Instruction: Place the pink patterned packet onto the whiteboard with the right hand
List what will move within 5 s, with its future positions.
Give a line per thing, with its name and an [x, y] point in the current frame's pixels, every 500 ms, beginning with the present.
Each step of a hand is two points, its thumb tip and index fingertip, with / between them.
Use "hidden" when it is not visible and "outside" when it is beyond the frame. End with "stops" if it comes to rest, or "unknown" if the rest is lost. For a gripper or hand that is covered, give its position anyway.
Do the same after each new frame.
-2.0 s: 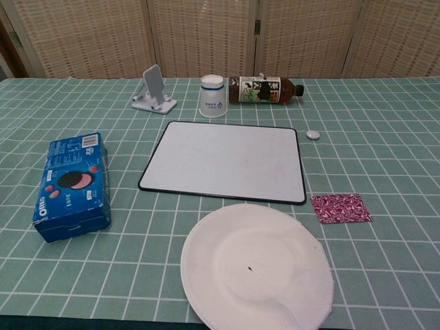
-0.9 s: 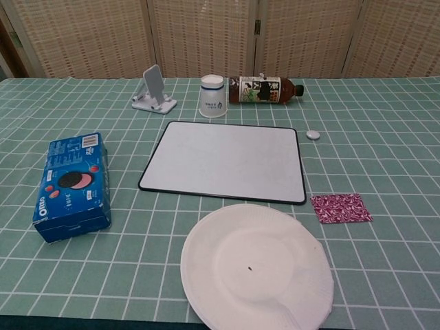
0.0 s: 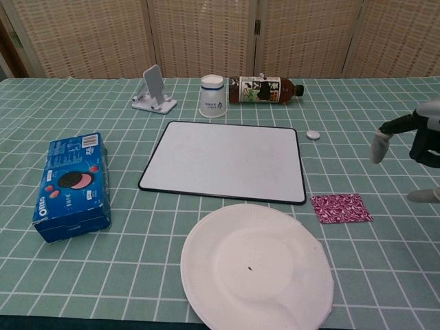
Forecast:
pink patterned packet: [341, 208] [341, 208] [341, 208] [341, 208] [341, 208] [340, 208] [340, 209] [324, 171] [284, 146] [268, 159] [266, 172]
right robot hand: [409, 197]/[375, 161] [368, 212]/[327, 168] [356, 223]/[320, 183] [355, 228]/[319, 190] [357, 227]/[323, 192] [353, 225]/[324, 193] [352, 223]/[326, 194] [337, 183]/[315, 156] [297, 157]/[275, 134] [282, 157]/[256, 127] [318, 144]/[295, 115]

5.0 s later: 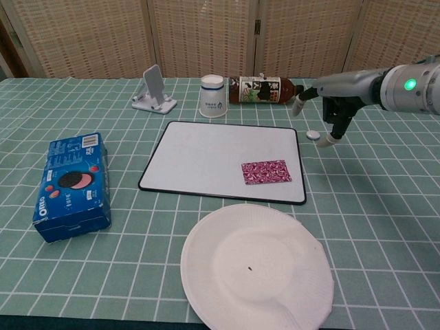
small round white magnet: [313, 135] [313, 135] [313, 135] [313, 135] [313, 135] [319, 139] [321, 141] [320, 142] [311, 131] [270, 139] [267, 155]
right robot hand: [318, 144]/[295, 115] [329, 140]/[309, 119] [320, 140]/[305, 123] [320, 140]/[307, 128] [317, 142]/[307, 131] [322, 144]/[313, 135] [324, 146]/[316, 137] [322, 147]/[313, 138] [313, 135]/[306, 126] [274, 145]/[263, 135] [271, 160]/[259, 150]

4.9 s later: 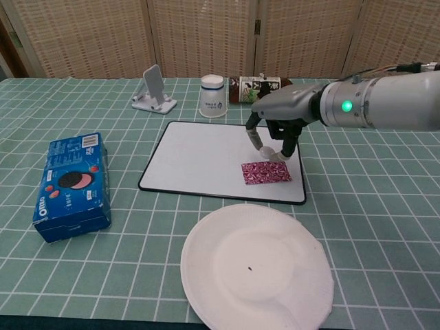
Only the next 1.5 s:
small round white magnet: [267, 152] [267, 166] stops
right robot hand: [271, 158]/[260, 148] [274, 167]/[256, 155] [300, 140]/[280, 125] [400, 120]/[381, 99]

